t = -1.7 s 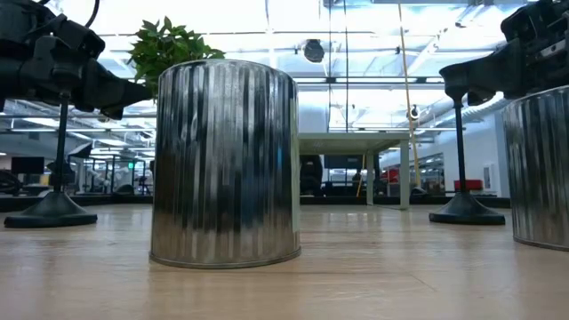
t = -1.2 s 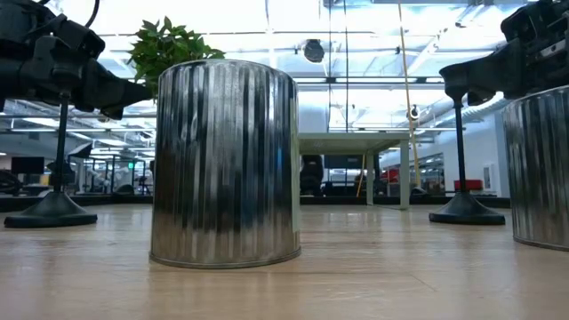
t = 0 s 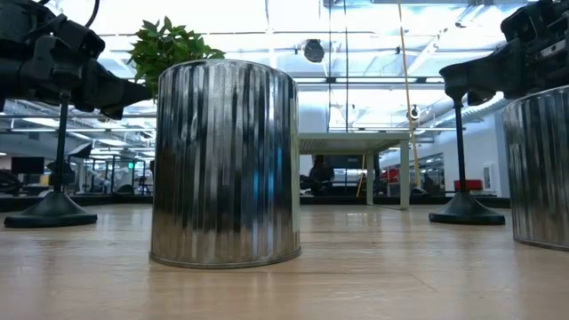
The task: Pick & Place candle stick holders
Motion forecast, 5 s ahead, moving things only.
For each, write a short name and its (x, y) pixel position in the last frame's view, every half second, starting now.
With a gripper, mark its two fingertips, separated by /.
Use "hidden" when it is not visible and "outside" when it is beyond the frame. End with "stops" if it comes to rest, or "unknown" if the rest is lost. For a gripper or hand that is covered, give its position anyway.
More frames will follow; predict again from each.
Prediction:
robot's left gripper: (152, 94)/(151, 93) (152, 94)/(151, 93) (152, 94)/(151, 93) (152, 94)/(151, 93) (152, 94)/(151, 93) (152, 94)/(151, 93) (152, 94)/(151, 93) (158, 72)/(157, 72) (159, 79)/(158, 79) (158, 73)/(154, 68) (159, 77)/(153, 70)
robot's right gripper: (449, 84)/(449, 84) (449, 84)/(449, 84) (449, 84)/(449, 84) (449, 84)/(449, 84) (449, 84)/(449, 84) (449, 84)/(449, 84) (448, 80)/(448, 80) (443, 62)/(443, 62) (447, 58)/(447, 58) (456, 66)/(440, 76) (453, 85)/(431, 100)

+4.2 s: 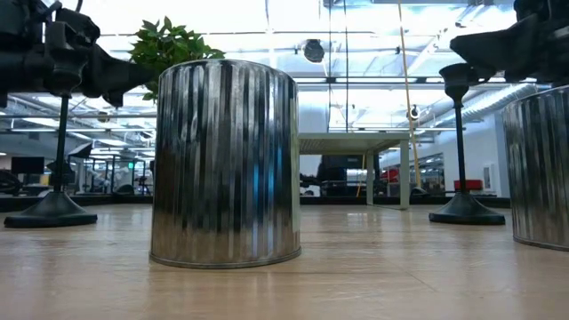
black candlestick holder: (464, 145) (463, 144) (462, 144) (462, 144) (463, 145) (464, 145) (464, 145) (449, 127) (386, 60) (365, 65) (356, 92)
robot's left gripper: (157, 73)/(156, 72) (159, 74)/(153, 67) (159, 78)/(153, 71) (159, 81)/(153, 74) (159, 82)/(153, 75) (159, 82)/(153, 75) (159, 86)/(153, 79) (159, 86)/(153, 80) (159, 76)/(153, 70) stops
robot's right gripper: (455, 53)/(451, 55) (456, 79)/(436, 94) (451, 76)/(429, 89) (450, 57)/(428, 69) (457, 85)/(432, 99) (455, 111)/(432, 127) (446, 131)/(426, 138) (426, 107)/(424, 107) (374, 10)/(374, 11) (330, 39)/(330, 39) (348, 87)/(349, 87)

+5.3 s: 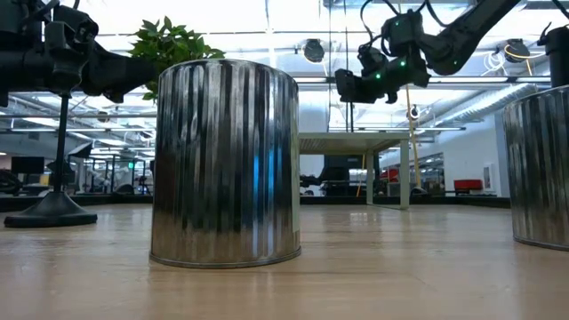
black candlestick holder: hidden hidden hidden hidden hidden hidden hidden hidden hidden (220, 44) (257, 67)
robot's left gripper: (159, 74)/(153, 68) (159, 81)/(153, 74) (158, 92)/(153, 86) (154, 100)/(147, 92) (162, 128)/(162, 124) (173, 139)/(176, 137) (185, 146)/(190, 144) (197, 145)/(198, 145) (197, 116)/(197, 116) (236, 29)/(236, 28) (310, 37)/(310, 36)
robot's right gripper: (349, 92)/(350, 92) (346, 91)/(352, 92) (352, 85)/(362, 87) (374, 97)/(382, 99) (381, 128)/(388, 130) (376, 108)/(380, 110) (376, 103)/(380, 105) (387, 124)/(391, 125) (390, 106)/(393, 108) (393, 109)/(396, 111) (396, 106)/(398, 108)

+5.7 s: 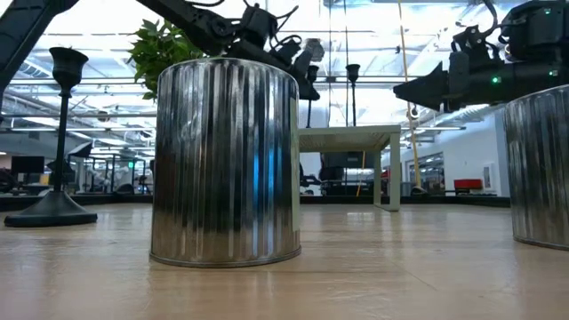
robot's left gripper: (321, 95)/(321, 95) (322, 98)/(323, 98) (319, 102)/(324, 99) (293, 77)/(299, 73) (236, 40)/(234, 31) (197, 30)/(188, 17) (160, 77)/(144, 66) (128, 107)/(102, 97) (109, 140)/(91, 130) (89, 129)/(61, 112) (85, 137)/(61, 120)

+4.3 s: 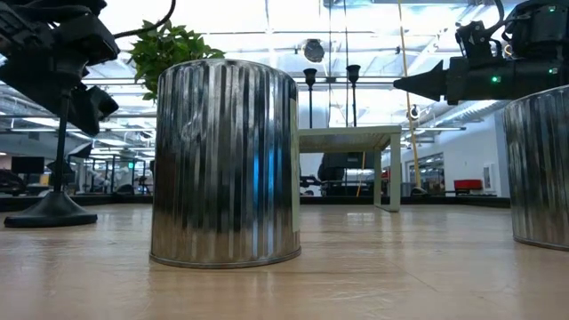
black candlestick holder: (57, 138) (52, 134) (48, 131) (50, 134) (54, 136) (57, 136) (60, 137) (121, 99) (216, 66) hidden hidden
robot's left gripper: (95, 133)/(70, 119) (79, 138)/(51, 122) (75, 128)/(45, 107) (69, 138)/(43, 118) (90, 125)/(61, 106) (95, 137)/(70, 119) (87, 154)/(64, 144) (134, 103)/(132, 102) (232, 52)/(232, 51) (277, 74)/(278, 74) (272, 102)/(273, 101)

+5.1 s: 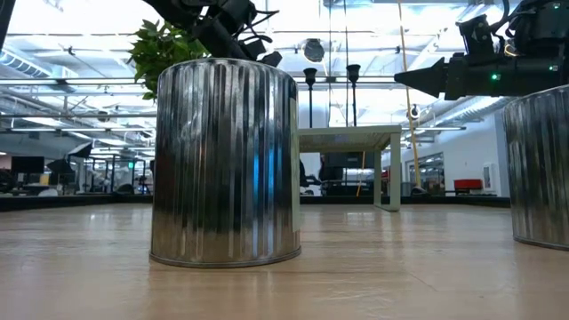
robot's left gripper: (272, 103)/(272, 103) (273, 109)/(274, 108) (272, 109)/(277, 108) (257, 84)/(262, 81) (236, 74)/(237, 71) (228, 74)/(223, 69) (239, 99)/(233, 95) (259, 141)/(253, 141) (252, 153)/(247, 152) (249, 158)/(248, 158) (252, 89)/(252, 89)
robot's right gripper: (401, 82)/(404, 80) (401, 82)/(404, 80) (401, 82)/(404, 80) (401, 82)/(404, 81) (407, 63)/(403, 66) (427, 46)/(413, 53) (427, 47)/(413, 54) (412, 59)/(404, 64) (403, 73)/(400, 76) (394, 117)/(393, 120) (393, 117)/(392, 120)

